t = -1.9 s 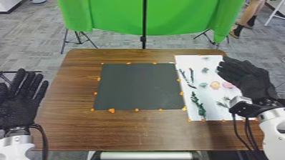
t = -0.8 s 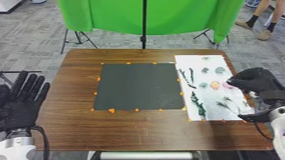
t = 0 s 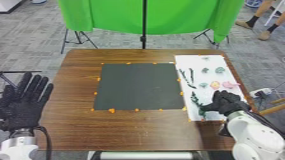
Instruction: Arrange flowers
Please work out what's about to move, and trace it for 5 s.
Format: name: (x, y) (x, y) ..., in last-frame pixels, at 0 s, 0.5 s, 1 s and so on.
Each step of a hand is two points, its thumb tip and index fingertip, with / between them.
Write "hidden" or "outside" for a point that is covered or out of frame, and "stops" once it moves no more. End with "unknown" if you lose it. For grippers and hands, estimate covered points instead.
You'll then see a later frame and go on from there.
leafy green sprig: (199, 106) (199, 106) (195, 107) (175, 95) (147, 83) (127, 94) (126, 96) (122, 97) (119, 98) stops
left hand: (9, 86)/(28, 73) (9, 86)/(29, 73) (9, 86)/(29, 73) (11, 85)/(30, 72) (13, 83)/(33, 71) (20, 76)/(39, 65) (27, 75)/(45, 65) (27, 75)/(45, 65) (28, 75)/(46, 65) (38, 74)/(55, 64) (39, 74)/(56, 65)
right hand: (200, 108)/(216, 92) (195, 113)/(205, 97) (197, 113)/(201, 98) (172, 100)/(179, 85) (145, 86)/(153, 72) (125, 93)/(131, 80) (125, 96)/(134, 83) (116, 93)/(128, 83) (113, 93)/(126, 84) (110, 94)/(125, 86) (109, 96)/(124, 88)

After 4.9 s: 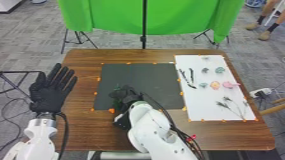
thin branching sprig with buds: (234, 107) (234, 107) (234, 107) (234, 107) (234, 107) (234, 107) (233, 106) (231, 100) (203, 84) (164, 82) (144, 95)
left hand: (41, 73)/(58, 64) (31, 77)/(48, 67) (20, 84)/(39, 73) (16, 86)/(34, 74) (14, 86)/(31, 74) (13, 88)/(31, 76) (16, 89)/(33, 78) (18, 90)/(35, 78) (19, 90)/(36, 78) (24, 88)/(41, 77) (32, 87)/(49, 77)
right hand: (109, 95)/(124, 87) (109, 99)/(124, 90) (150, 79)/(160, 68) (212, 92)/(231, 80) (231, 104)/(250, 91) (233, 109)/(247, 96) (236, 110)/(247, 96) (233, 104)/(244, 92) (205, 88)/(215, 76) (167, 84)/(176, 71) (146, 94)/(154, 80)

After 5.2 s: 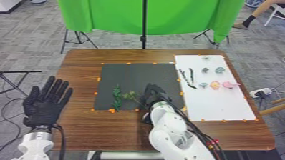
thin branching sprig with buds: (139, 100) (134, 100) stops
left hand: (35, 87)/(52, 77) (41, 83)/(58, 73) (43, 81)/(60, 72) (40, 83)/(57, 73) (36, 85)/(52, 75) (31, 88)/(48, 78) (29, 87)/(46, 75) (29, 85)/(46, 73) (30, 83)/(47, 72) (35, 81)/(51, 70) (34, 82)/(50, 72)
right hand: (141, 100)/(148, 86) (136, 100)/(144, 86) (133, 100)/(141, 87) (133, 98)/(143, 85) (135, 94)/(147, 81) (178, 74)/(193, 63) (184, 72)/(198, 61) (185, 75)/(196, 63) (187, 77)/(195, 65) stops

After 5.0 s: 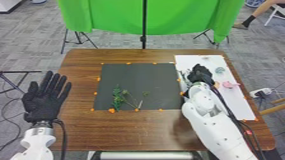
dark forked twig: (188, 80) (178, 90) (165, 96) (159, 98) (157, 99) stops
light blue flower: hidden hidden (196, 100) (196, 100) (196, 100) (196, 100) (196, 100) (196, 100) (196, 100) (196, 101) (189, 100)
left hand: (34, 82)/(50, 72) (31, 84)/(47, 73) (32, 82)/(49, 72) (32, 82)/(49, 72) (29, 82)/(46, 72) (28, 83)/(45, 72) (26, 84)/(44, 73) (26, 85)/(43, 74) (26, 86)/(43, 75) stops
right hand: (187, 78)/(196, 66) (180, 87)/(188, 76) (167, 94)/(175, 83) (162, 97)/(170, 86) (161, 96)/(170, 86) (160, 93)/(173, 85) (162, 92)/(178, 84) (175, 96)/(188, 86) (188, 101)/(198, 87) (197, 105)/(204, 88) (198, 100)/(208, 86)

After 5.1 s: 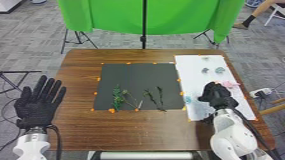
left hand: (27, 88)/(44, 76) (29, 86)/(46, 75) (29, 86)/(46, 76) (30, 87)/(47, 76) (31, 87)/(48, 76) (30, 87)/(47, 76) (30, 88)/(46, 77) (32, 88)/(49, 78) (36, 88)/(52, 78) (43, 84)/(58, 76) (44, 84)/(59, 75)
right hand: (198, 99)/(208, 85) (186, 102)/(195, 88) (190, 99)/(197, 86) (181, 90)/(190, 78) (184, 97)/(187, 83) (187, 84)/(194, 70) (175, 67)/(180, 54) (132, 73)/(132, 59) (112, 85)/(109, 71) (111, 93)/(109, 81) (107, 93)/(108, 80)

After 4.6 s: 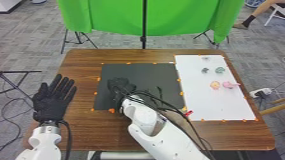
left hand: (44, 84)/(59, 75) (44, 84)/(59, 75) (43, 85)/(58, 76) (41, 87)/(56, 78) (42, 87)/(57, 78) (43, 87)/(58, 79) (43, 87)/(58, 79) (44, 87)/(59, 78) (40, 89)/(55, 79) (36, 90)/(52, 81) (33, 91)/(49, 81)
right hand: (111, 95)/(110, 83) (106, 93)/(108, 79) (105, 91)/(110, 77) (109, 93)/(116, 80) (113, 96)/(120, 84) (113, 96)/(119, 84) (112, 91)/(120, 79) (129, 76)/(138, 66) (160, 77)/(168, 66) (190, 77)/(198, 65) (214, 80)/(222, 67)

